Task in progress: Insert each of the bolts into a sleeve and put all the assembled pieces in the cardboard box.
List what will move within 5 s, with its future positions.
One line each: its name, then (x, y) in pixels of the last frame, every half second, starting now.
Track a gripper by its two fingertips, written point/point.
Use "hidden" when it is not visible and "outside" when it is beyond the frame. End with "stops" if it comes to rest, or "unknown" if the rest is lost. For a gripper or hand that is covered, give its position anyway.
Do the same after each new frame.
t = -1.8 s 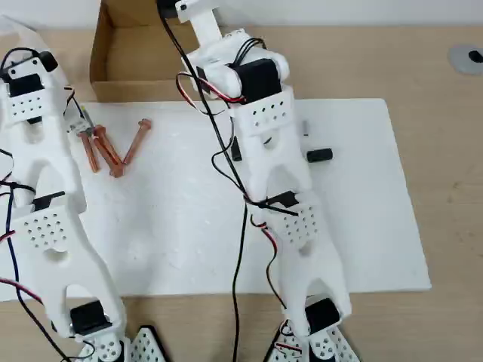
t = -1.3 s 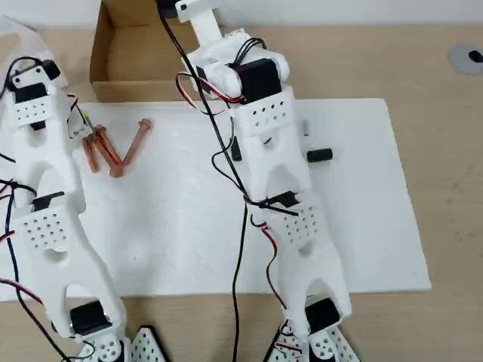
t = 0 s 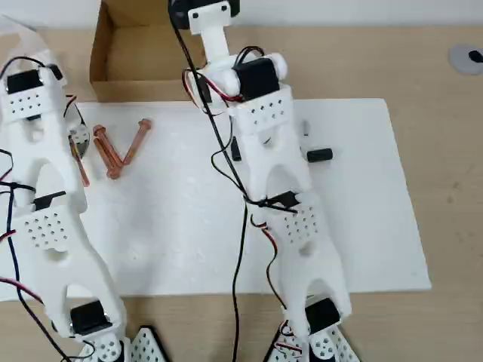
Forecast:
copper bolt: (78, 163) (63, 159) (47, 155) (47, 160) (56, 166) (62, 170) stops
black sleeve: (236, 149) (236, 149) (236, 149) (236, 149) hidden hidden (241, 150) (237, 153) (230, 159) stops
left gripper: (71, 158)/(81, 155) (55, 154)/(65, 150) (39, 149)/(49, 145) (38, 151)/(48, 147) (46, 153)/(57, 149) (51, 155)/(62, 150) stops
right gripper: (227, 131)/(255, 125) (228, 139)/(255, 132) (229, 146)/(255, 140) (229, 149)/(254, 142) (228, 151)/(251, 144) (229, 152)/(251, 144) (234, 151)/(257, 143) (229, 153)/(251, 146) (222, 157)/(240, 151) (223, 159)/(237, 154) (221, 160)/(233, 155)

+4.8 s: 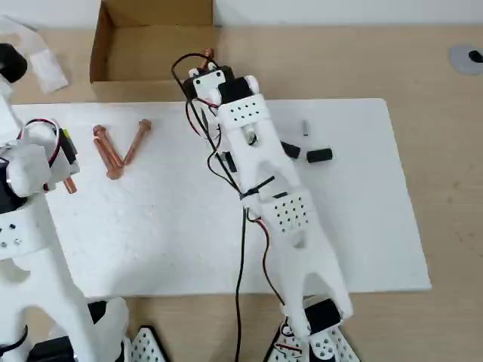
copper bolt: (62, 170) (62, 170) (84, 143) (106, 115) (140, 100) (172, 115) (176, 147) (183, 166) (184, 171) (188, 176) (194, 177)
black sleeve: (232, 161) (223, 163) (225, 174) (228, 186) (223, 192) (207, 196) (199, 203) (202, 204) (201, 204) (201, 205) (203, 201)
left gripper: (51, 155)/(62, 150) (51, 155)/(62, 150) (75, 130)/(87, 127) (99, 105)/(113, 103) (135, 91)/(150, 90) (165, 105)/(180, 104) (164, 137)/(181, 135) (168, 157)/(186, 155) (169, 162)/(188, 160) (174, 168)/(193, 166) (173, 172)/(193, 172)
right gripper: (224, 159)/(237, 155) (215, 161)/(228, 156) (216, 175)/(231, 168) (217, 188)/(233, 180) (212, 194)/(229, 185) (197, 196)/(213, 184) (189, 205)/(205, 191) (191, 206)/(207, 192) (191, 206)/(207, 192) (191, 206)/(206, 192) (193, 200)/(208, 188)

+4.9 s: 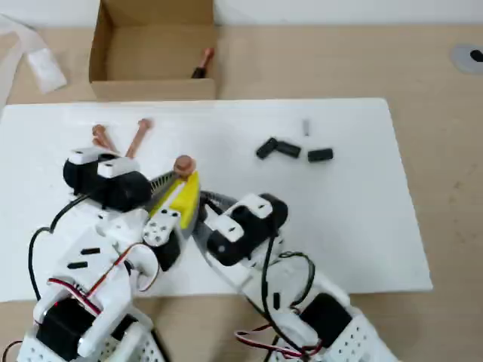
copper bolt: (191, 179) (207, 169) hidden hidden hidden hidden (158, 80) (161, 80) (171, 80) (181, 80) (183, 80)
copper bolt: (106, 158) hidden (106, 158) (106, 158) (106, 158) (106, 158) (106, 158) (106, 158) (106, 158) (83, 166) (77, 167)
black sleeve: (201, 205) (212, 185) hidden hidden hidden hidden hidden hidden hidden hidden hidden
left gripper: (177, 172)/(196, 171) (154, 173)/(182, 175) (108, 162)/(135, 159) (79, 165)/(92, 164) (87, 175)/(100, 174) (90, 177)/(110, 176) (83, 152)/(106, 148) (85, 138)/(106, 133) (93, 138)/(117, 131) (97, 137)/(122, 132) (97, 140)/(123, 136)
right gripper: (192, 206)/(206, 192) (199, 179)/(215, 170) (195, 108)/(210, 101) (181, 60)/(195, 56) (181, 74)/(195, 69) (179, 73)/(204, 66) (195, 77)/(223, 70) (200, 81)/(228, 74) stops

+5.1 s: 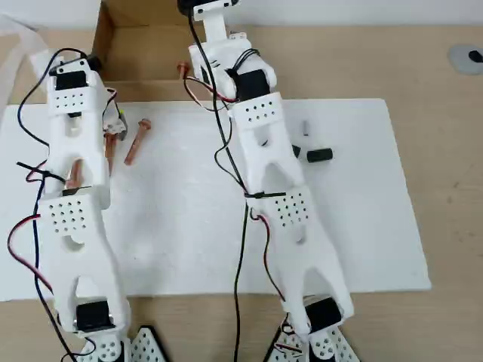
copper bolt: (109, 153) (98, 156) (104, 155) (99, 156) (80, 157) (78, 165) (85, 175) (85, 166) stops
left gripper: (97, 140)/(123, 137) (89, 152)/(112, 150) (97, 152)/(111, 150) (93, 157)/(103, 155) (74, 151)/(85, 149) (72, 152)/(84, 151) (78, 160)/(91, 159) (77, 155)/(91, 155) stops
right gripper: (201, 82)/(229, 75) (203, 85)/(231, 78) (207, 93)/(235, 86) (232, 105)/(260, 100) (245, 124)/(273, 118) (251, 138)/(279, 133) (254, 145)/(281, 139) (254, 147)/(279, 141) (257, 147)/(282, 143) (257, 146)/(275, 146) (253, 147)/(267, 149)

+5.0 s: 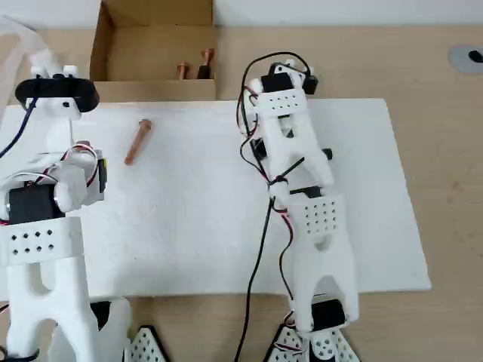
copper bolt: (85, 164) (78, 158) (62, 156) (68, 152) (92, 151) (115, 153) (131, 156) (147, 159) (156, 163) (166, 172) (163, 172)
black sleeve: (260, 149) (227, 134) (194, 79) (195, 88) hidden hidden hidden (182, 193) stops
left gripper: (77, 155)/(91, 154) (68, 149)/(84, 149) (46, 145)/(64, 137) (51, 141)/(71, 129) (78, 139)/(99, 127) (101, 141)/(124, 130) (114, 145)/(138, 136) (128, 150)/(153, 142) (134, 154)/(160, 148) (145, 161)/(170, 156) (142, 161)/(167, 157)
right gripper: (253, 147)/(267, 149) (221, 134)/(235, 134) (184, 89)/(202, 81) (186, 99)/(204, 89) (189, 165)/(204, 154) (179, 210)/(193, 198) (176, 205)/(190, 190) (173, 200)/(187, 183) stops

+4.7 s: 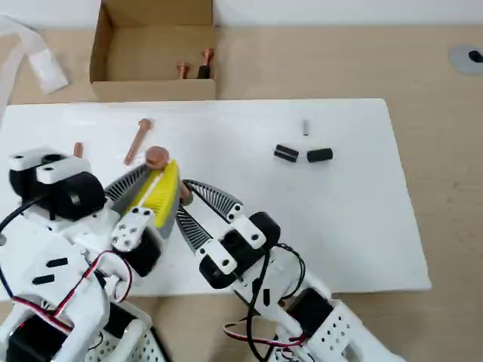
copper bolt: (183, 80) (183, 80) (183, 80) (183, 80) (183, 80) (183, 80) hidden hidden hidden hidden (173, 80)
copper bolt: (170, 176) (159, 169) (164, 171) (172, 174) (189, 177) (207, 179) hidden hidden hidden hidden hidden
black sleeve: (183, 194) (183, 193) (183, 194) (184, 194) (197, 190) (209, 186) hidden hidden hidden hidden hidden
left gripper: (149, 164)/(174, 160) (137, 159)/(163, 155) (143, 161)/(168, 158) (150, 162)/(175, 159) (137, 168)/(167, 169) (123, 175)/(160, 179) (68, 151)/(91, 148) (44, 150)/(59, 146) (43, 152)/(60, 149) (49, 154)/(69, 151) (62, 155)/(84, 153)
right gripper: (172, 198)/(186, 180) (171, 197)/(186, 179) (172, 198)/(186, 180) (174, 198)/(187, 180) (185, 190)/(200, 173) (195, 182)/(213, 166) (189, 116)/(205, 106) (179, 77)/(194, 71) (182, 74)/(199, 68) (188, 77)/(211, 70) (204, 83)/(230, 76)

